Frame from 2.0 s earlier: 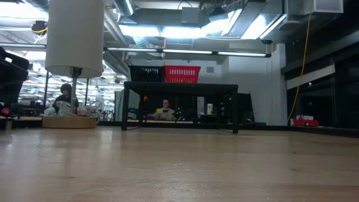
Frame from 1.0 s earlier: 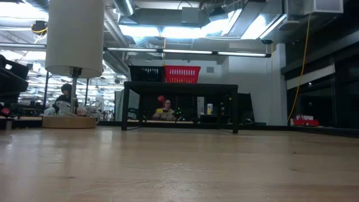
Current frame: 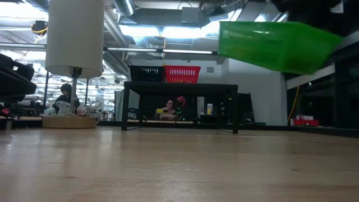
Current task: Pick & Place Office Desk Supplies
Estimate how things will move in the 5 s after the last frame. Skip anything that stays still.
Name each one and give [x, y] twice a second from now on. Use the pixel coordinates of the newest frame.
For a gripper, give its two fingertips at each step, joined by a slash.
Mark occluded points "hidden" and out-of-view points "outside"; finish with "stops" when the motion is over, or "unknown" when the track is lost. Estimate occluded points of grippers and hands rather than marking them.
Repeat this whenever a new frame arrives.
green plastic basket: [276, 46] [253, 48] [234, 54] [229, 68] [219, 70] [219, 75] stops
robot's left gripper: [33, 86]/[19, 83] [30, 87]/[15, 83] [30, 87]/[14, 83] [30, 87]/[14, 83] [31, 88]/[16, 84] [30, 89]/[15, 85] [30, 89]/[14, 85] [30, 89]/[14, 85] [28, 90]/[12, 86] stops
robot's right gripper: [286, 50]/[287, 50] [244, 41]/[244, 41] [246, 53]/[246, 53] [238, 71]/[239, 72] [229, 70]/[230, 71] [230, 77]/[231, 77] [230, 77]/[231, 78] [226, 76]/[226, 76] [229, 77]/[230, 77] [228, 77]/[231, 78] [226, 76]/[233, 79]

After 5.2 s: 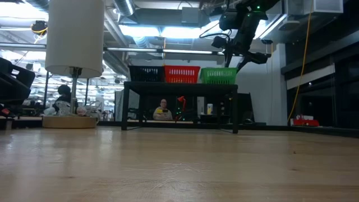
robot's left gripper: [27, 91]/[10, 86] [27, 91]/[10, 86] [27, 96]/[11, 93] [30, 87]/[14, 83] outside outside outside outside outside [12, 10]/outside [14, 28]/outside
robot's right gripper: [224, 75]/[232, 78] [224, 75]/[231, 78] [222, 74]/[229, 77] [235, 71]/[243, 73] [245, 22]/[251, 27] outside outside outside outside outside outside

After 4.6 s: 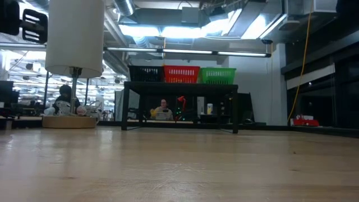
robot's left gripper: outside [19, 35]/outside [42, 62]/[23, 60] [40, 88]/[21, 88] [41, 85]/[23, 84] stops

